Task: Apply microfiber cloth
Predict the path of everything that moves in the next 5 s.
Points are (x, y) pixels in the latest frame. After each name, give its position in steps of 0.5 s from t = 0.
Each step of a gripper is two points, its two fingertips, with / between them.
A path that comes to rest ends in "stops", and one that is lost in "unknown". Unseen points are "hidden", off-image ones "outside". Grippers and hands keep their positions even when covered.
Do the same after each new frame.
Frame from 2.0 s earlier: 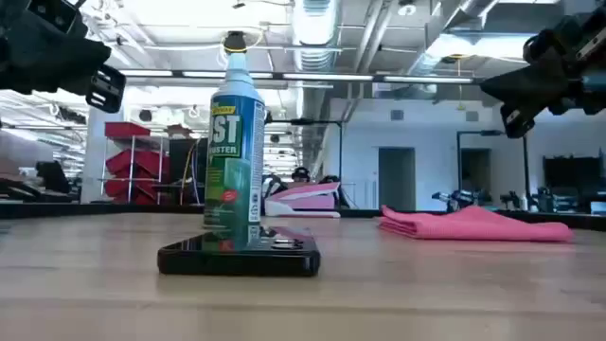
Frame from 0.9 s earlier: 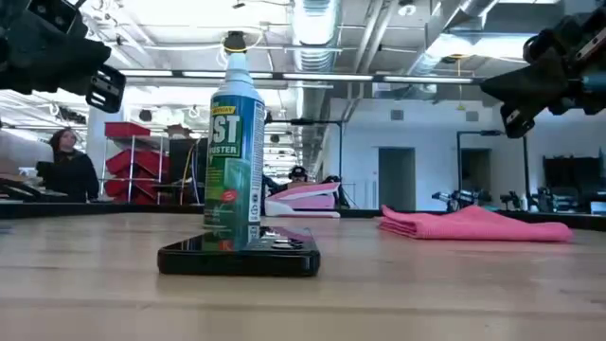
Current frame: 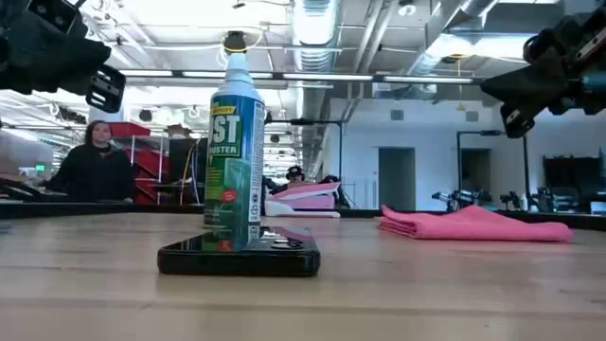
pink microfiber cloth: (473, 225) (473, 225) (473, 225) (473, 225) (473, 225) (473, 225) (473, 225) (489, 231) (517, 239) (528, 242) (528, 242)
left gripper: (111, 51)/(106, 47) (111, 51)/(106, 47) (111, 51)/(106, 47) (115, 53)/(111, 50) (117, 54)/(113, 50) (118, 54)/(114, 50) stops
right gripper: (480, 85)/(483, 88) (480, 84)/(483, 87) (477, 69)/(480, 71) (441, 76)/(444, 79) (434, 125)/(437, 127) (426, 171)/(430, 173) (448, 206)/(453, 208) (486, 226)/(493, 226) (526, 234)/(533, 234) (473, 186)/(478, 188) (372, 169)/(376, 173)

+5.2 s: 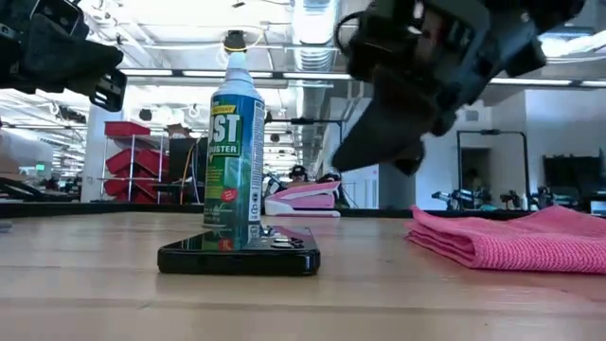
black smartphone: (242, 251) (242, 251) (239, 252) (231, 254) (217, 255) (217, 249) (275, 235) (323, 229) (341, 228) (347, 228) (347, 228)
left gripper: (123, 56)/(119, 52) (130, 57)/(126, 53) (133, 59)/(129, 55) (138, 61)/(134, 57) (142, 64)/(139, 61) (143, 67)/(141, 64) (144, 70)/(141, 67) (148, 71)/(145, 68) (159, 88)/(157, 86) (180, 117)/(178, 114) (205, 127)/(203, 124)
right gripper: (332, 164)/(336, 169) (270, 192)/(274, 197) (286, 222)/(292, 225) (261, 195)/(266, 199) (243, 208)/(249, 213) (241, 231)/(247, 235) (289, 224)/(294, 227) (329, 221)/(333, 223) (335, 204)/(339, 206) (322, 162)/(326, 164) (300, 131)/(304, 134)

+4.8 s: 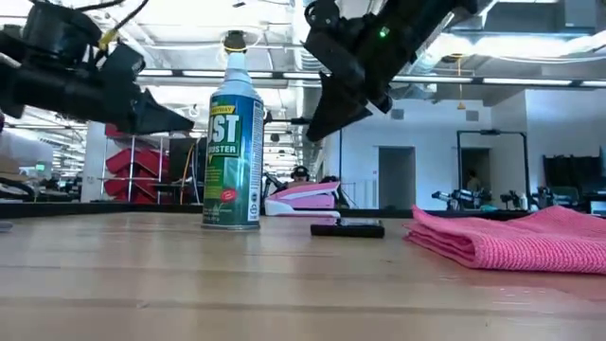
green air duster can: (234, 140) (234, 140) (234, 140) (233, 134) (232, 129) (231, 124) (230, 123) (229, 121) (229, 120) (232, 120) (235, 120)
left gripper: (194, 125)/(192, 122) (221, 131)/(219, 128) (239, 133)/(233, 129) (236, 127)/(231, 123) (233, 122)/(228, 118) (229, 120)/(225, 116) (224, 131)/(221, 127) (220, 142)/(216, 138) (215, 148)/(211, 143) (211, 131)/(207, 126) (206, 114)/(203, 109)
right gripper: (308, 137)/(312, 140) (289, 120)/(293, 124) (304, 102)/(308, 105) (302, 109)/(306, 112) (301, 115)/(304, 118) stops

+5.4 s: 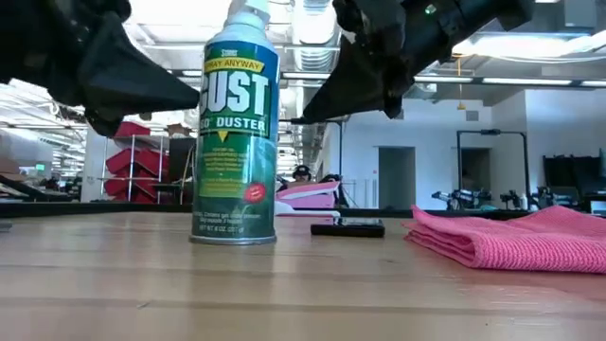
black smartphone: (347, 228) (347, 228) (347, 228) (347, 228) (347, 228) (347, 228) (347, 228) (347, 228) (347, 228) (347, 228) (321, 227)
left gripper: (203, 100)/(200, 96) (216, 112)/(213, 108) (208, 130)/(206, 126) (202, 164)/(200, 161) (208, 166)/(206, 163) (215, 141)/(213, 137) (225, 154)/(206, 157) (236, 177)/(196, 189) (244, 196)/(188, 215) (243, 201)/(185, 220) (241, 204)/(181, 221)
right gripper: (301, 117)/(305, 121) (293, 91)/(297, 96) (313, 111)/(317, 115) (355, 163)/(358, 166) (380, 183)/(384, 186) (393, 181)/(397, 184) (395, 184)/(400, 191) (394, 189)/(400, 200) (389, 203)/(395, 215) (380, 221)/(384, 224) (356, 223)/(361, 226)

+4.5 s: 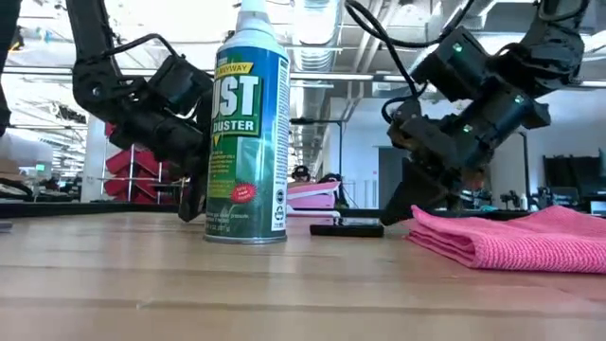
black smartphone: (347, 228) (321, 227) (321, 227) (321, 227) (321, 227) (321, 227) (321, 227) (321, 227) (321, 227) (325, 227) (329, 227)
left gripper: (243, 201)/(185, 220) (241, 204)/(181, 221) (240, 205)/(179, 221) (239, 206)/(177, 221) (252, 207)/(184, 223) (273, 210)/(192, 223) (295, 212)/(205, 223) (264, 215)/(183, 220) (292, 213)/(208, 223) (299, 216)/(217, 224) (296, 221)/(218, 223)
right gripper: (380, 221)/(384, 224) (356, 223)/(361, 226) (363, 215)/(370, 224) (369, 209)/(379, 223) (369, 211)/(380, 224) (371, 212)/(380, 225) (373, 211)/(381, 226) (365, 204)/(380, 227) (358, 201)/(377, 227) (352, 201)/(372, 227) (346, 202)/(368, 227)

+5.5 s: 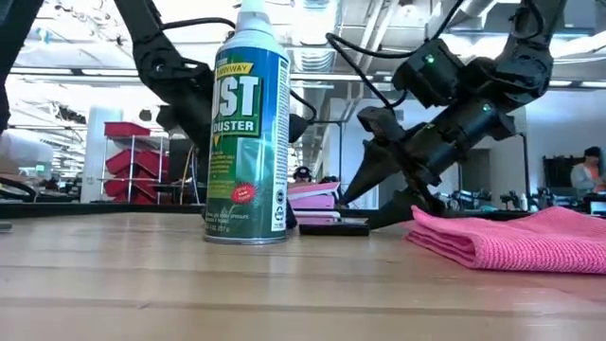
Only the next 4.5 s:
black smartphone: (333, 227) (336, 227) (338, 227) (338, 227) (339, 227) (339, 227) (350, 222) (339, 216) (332, 211) (351, 185)
green air duster can: (249, 123) (249, 123) (249, 123) (249, 123) (249, 123) (249, 123) (249, 123) (249, 123) (242, 122) (234, 121)
left gripper: (294, 226)/(220, 223) (298, 226)/(223, 223) (302, 227)/(226, 223) (302, 227)/(226, 223) (303, 228)/(227, 223) (303, 228)/(227, 223) (313, 225)/(235, 223) (332, 224)/(250, 223) (321, 205)/(240, 214) (304, 189)/(229, 194)
right gripper: (340, 203)/(364, 226) (340, 203)/(365, 226) (340, 203)/(366, 226) (340, 204)/(366, 226) (341, 205)/(367, 226) (340, 206)/(366, 226) (339, 206)/(364, 227) (334, 206)/(347, 217) (331, 199)/(338, 208) (336, 181)/(342, 189)

